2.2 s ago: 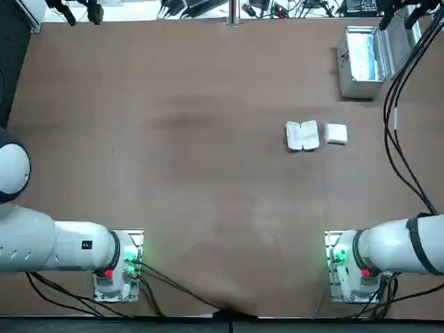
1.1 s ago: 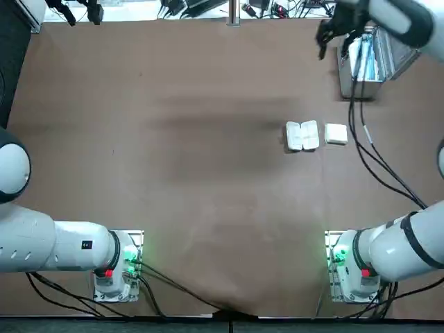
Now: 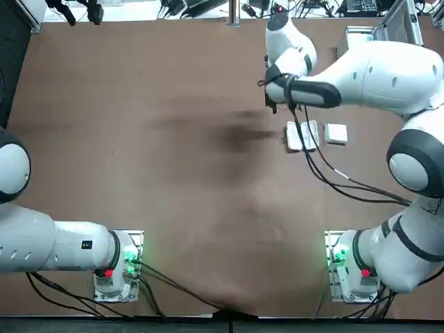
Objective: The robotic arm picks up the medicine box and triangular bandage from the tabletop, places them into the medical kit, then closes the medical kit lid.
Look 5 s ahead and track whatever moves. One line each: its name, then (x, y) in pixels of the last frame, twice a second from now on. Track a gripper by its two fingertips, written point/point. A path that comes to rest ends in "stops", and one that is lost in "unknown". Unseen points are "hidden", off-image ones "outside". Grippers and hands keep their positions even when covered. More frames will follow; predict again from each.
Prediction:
white hinged medicine box: (302, 135) (302, 135) (302, 135) (301, 133) (302, 125) (319, 90) (342, 70) (361, 56) hidden hidden hidden
right gripper: (275, 114)/(295, 111) (281, 123)/(298, 120) (287, 132)/(302, 129) (289, 128)/(300, 126) (292, 117)/(301, 114) (310, 79)/(318, 77) (334, 60)/(342, 58) (353, 49)/(361, 46) (356, 52)/(364, 50) (357, 56)/(365, 54) (358, 59)/(367, 57)

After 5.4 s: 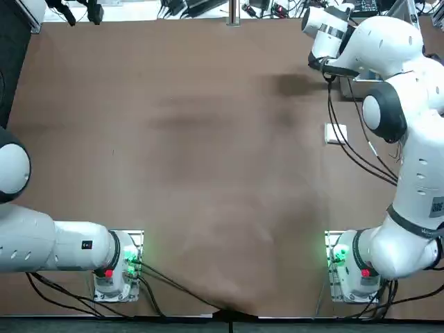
right gripper: (359, 61)/(368, 59) (358, 63)/(369, 60) (356, 65)/(370, 61) (353, 62)/(370, 57) (351, 57)/(368, 52) (346, 57)/(363, 52) (337, 69)/(355, 62) (326, 94)/(342, 87) (317, 119)/(331, 115) (320, 129)/(330, 125) (323, 132)/(331, 127)

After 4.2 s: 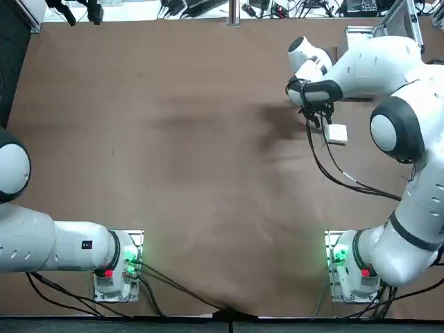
white square bandage pack: (336, 134) (336, 134) (336, 134) (336, 133) (334, 124) (330, 106) (339, 79) (357, 42) (360, 30) (362, 26) (371, 33)
right gripper: (318, 128)/(330, 123) (321, 130)/(331, 126) (324, 132)/(331, 127) (325, 131)/(330, 127) (326, 121)/(331, 118) (328, 102)/(333, 99) (335, 69)/(341, 67) (359, 33)/(365, 31) (362, 22)/(369, 20) (365, 19)/(372, 17) (372, 25)/(378, 23)

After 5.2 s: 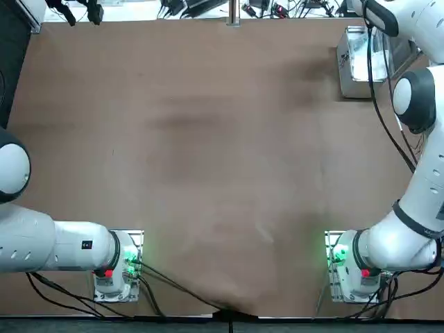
white square bandage pack: (375, 36) (376, 39) (377, 40) (377, 40) (377, 41) (375, 41) (373, 41) (367, 42) stops
right gripper: (375, 28)/(381, 26) (377, 30)/(383, 28) (378, 31)/(384, 29) (378, 31)/(384, 29) (378, 32)/(384, 30) (375, 33)/(384, 31) (372, 33)/(386, 29) (371, 28)/(388, 23) (372, 20)/(392, 15) (382, 19)/(403, 14) (403, 19)/(421, 14)

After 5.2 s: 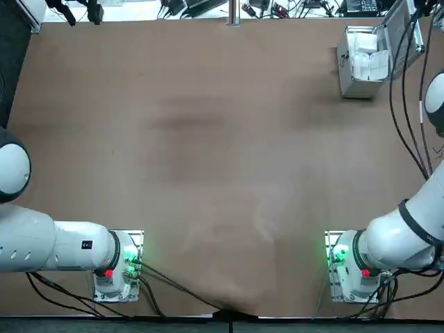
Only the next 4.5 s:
silver medical kit lid: (400, 37) (397, 36) (394, 35) (391, 33) (372, 44) (369, 46) stops
right gripper: (413, 19)/(429, 14) (409, 21)/(425, 14) (405, 23)/(420, 15) (401, 24)/(415, 15) (389, 19)/(407, 12) (377, 16)/(399, 10) (368, 10)/(394, 7) (361, 5)/(389, 4) (372, 11)/(399, 11) (382, 17)/(408, 18)

